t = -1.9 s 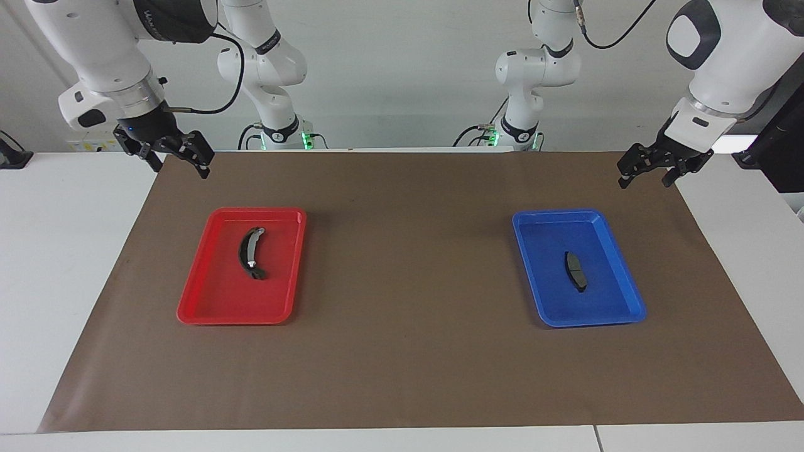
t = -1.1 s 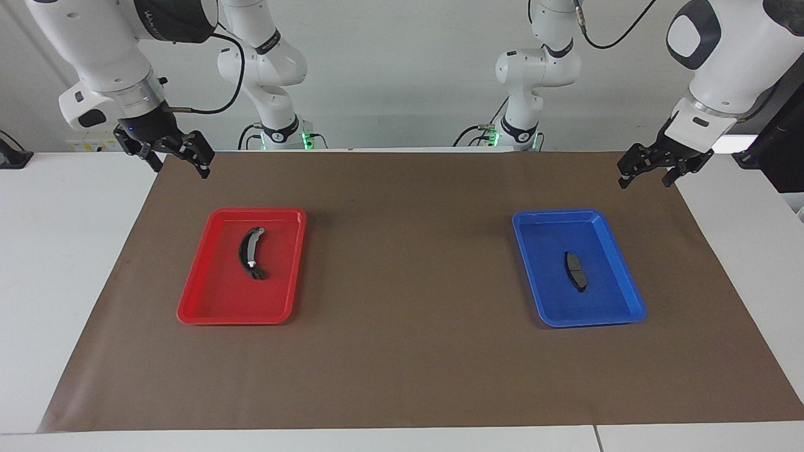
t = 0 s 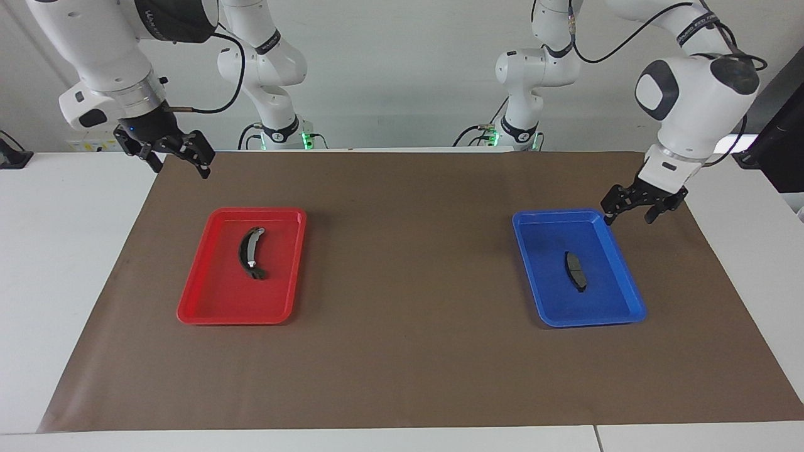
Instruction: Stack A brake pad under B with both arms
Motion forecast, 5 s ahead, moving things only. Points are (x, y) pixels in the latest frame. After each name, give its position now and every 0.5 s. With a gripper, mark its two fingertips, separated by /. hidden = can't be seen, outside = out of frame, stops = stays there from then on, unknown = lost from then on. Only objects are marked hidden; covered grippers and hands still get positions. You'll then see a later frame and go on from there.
small dark brake pad: (575, 270) (575, 270) (575, 270) (578, 269) (572, 263) (497, 259) (443, 262) (430, 262) stops
curved grey-black brake shoe: (251, 252) (251, 252) (251, 252) (251, 252) (251, 252) (251, 252) (250, 252) (250, 247) (280, 245) (344, 253) (407, 263)
robot's left gripper: (614, 220)/(652, 217) (578, 253)/(612, 252) (563, 264)/(595, 263) (567, 267)/(582, 266) (571, 256)/(585, 255) (483, 251)/(497, 251) (428, 254)/(441, 255) (417, 256)/(440, 259) (442, 246)/(477, 247) (529, 223)/(567, 223) (597, 186)/(638, 188)
robot's right gripper: (159, 168)/(203, 174) (160, 177)/(205, 180) (197, 234)/(236, 233) (222, 249)/(257, 246) (232, 261)/(266, 256) (232, 258)/(264, 254) (241, 259)/(256, 257) (237, 252)/(254, 250) (269, 250)/(286, 246) (338, 257)/(355, 255) (399, 267)/(414, 266)

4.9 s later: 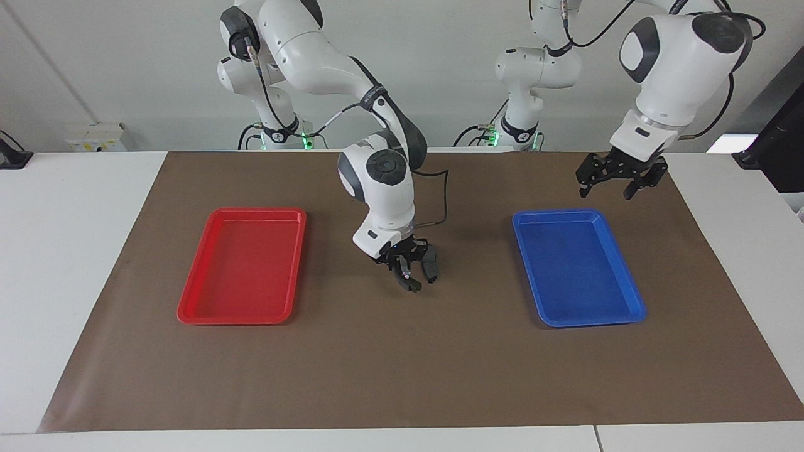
curved grey-black brake shoe: (402, 265) (425, 257) stops
robot's left gripper: (587, 194)/(628, 195) (614, 179)/(654, 180) (634, 179)/(672, 177) (633, 179)/(673, 176) stops
robot's right gripper: (390, 268)/(406, 267) (413, 263)/(429, 261) (413, 265)/(428, 264) (413, 264)/(428, 262) (408, 262)/(435, 259) (376, 264)/(413, 264) (267, 255)/(309, 260) (198, 207)/(241, 216) (174, 163)/(215, 174) (165, 162)/(207, 170) (162, 162)/(204, 170)

